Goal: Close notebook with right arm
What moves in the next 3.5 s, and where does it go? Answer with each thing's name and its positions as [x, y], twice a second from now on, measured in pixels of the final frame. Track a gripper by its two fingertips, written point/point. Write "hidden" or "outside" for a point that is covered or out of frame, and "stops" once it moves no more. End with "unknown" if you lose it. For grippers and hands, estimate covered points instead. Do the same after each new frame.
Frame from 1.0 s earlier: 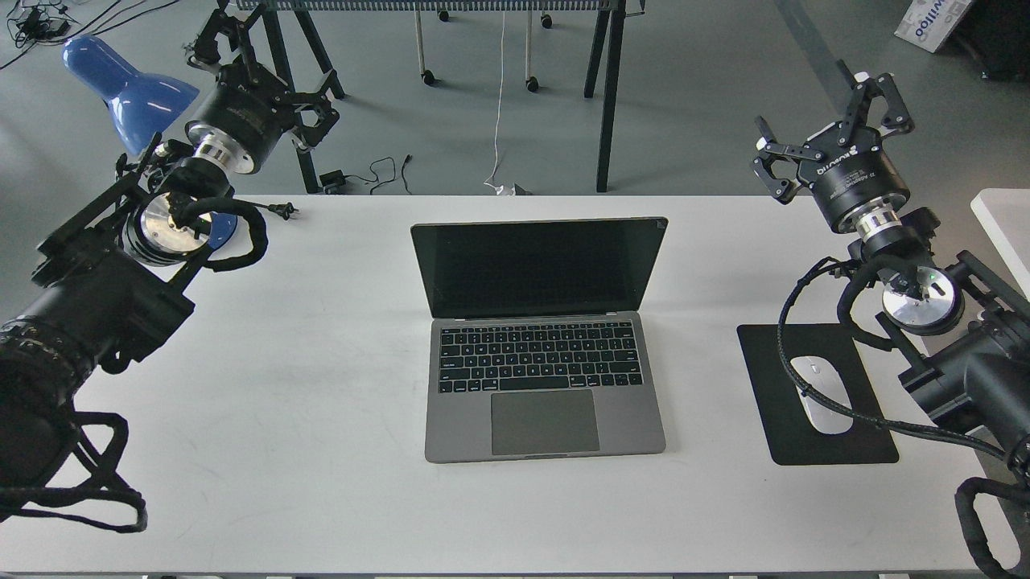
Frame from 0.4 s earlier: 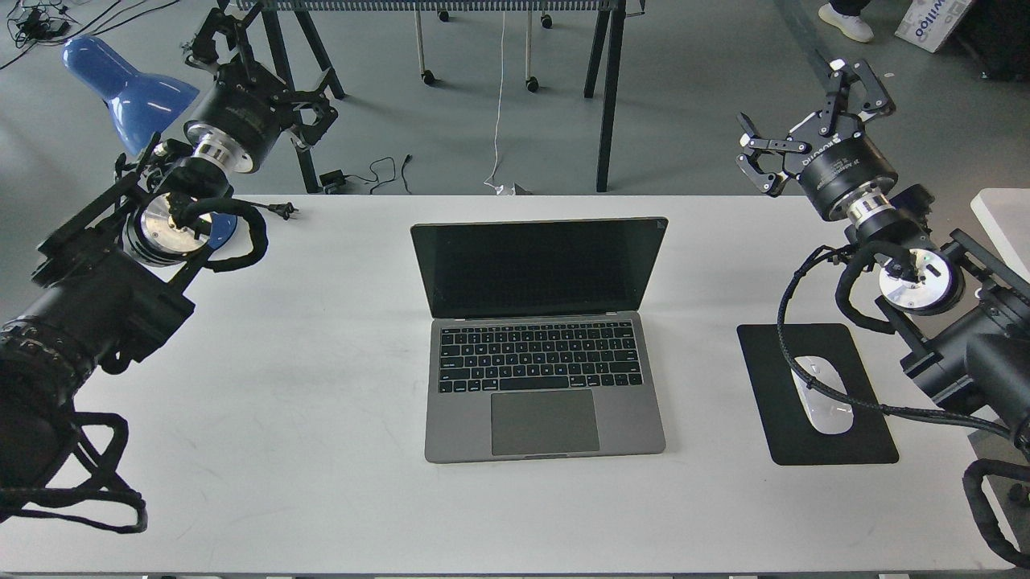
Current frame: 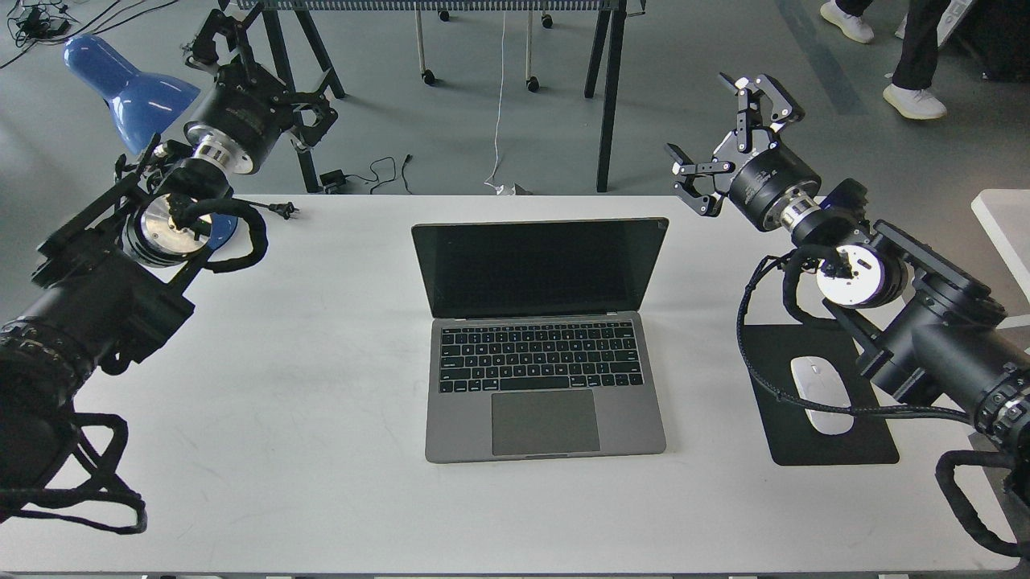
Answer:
gray laptop: [541, 339] [542, 346] [543, 364] [544, 380] stops
robot's right gripper: [718, 78]/[670, 142] [673, 97]/[634, 163] [626, 144]/[600, 213] [621, 199]/[601, 266] [613, 267]/[601, 330] [606, 309]/[598, 370] [605, 318]/[601, 378] [609, 289]/[602, 350]

